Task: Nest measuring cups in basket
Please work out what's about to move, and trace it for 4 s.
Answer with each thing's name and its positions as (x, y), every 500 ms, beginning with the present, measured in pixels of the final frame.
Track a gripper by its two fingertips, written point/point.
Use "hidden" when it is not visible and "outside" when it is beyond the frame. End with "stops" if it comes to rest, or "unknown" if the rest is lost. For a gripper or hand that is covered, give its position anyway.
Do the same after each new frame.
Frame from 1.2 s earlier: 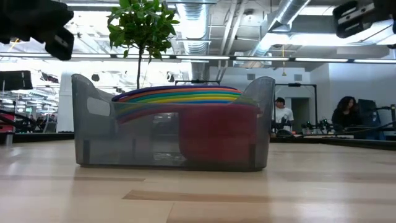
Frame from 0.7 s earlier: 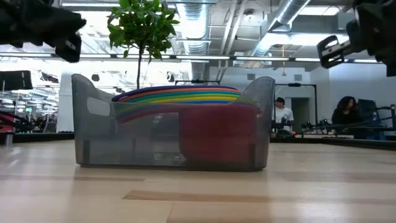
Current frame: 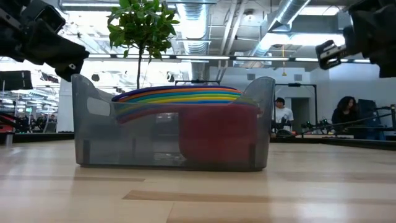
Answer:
robot's left gripper: (88, 53)/(84, 50) (89, 57)/(86, 54) (95, 47)/(92, 44) stops
robot's right gripper: (357, 14)/(351, 17) (354, 6)/(350, 8) (348, 15)/(343, 18) stops

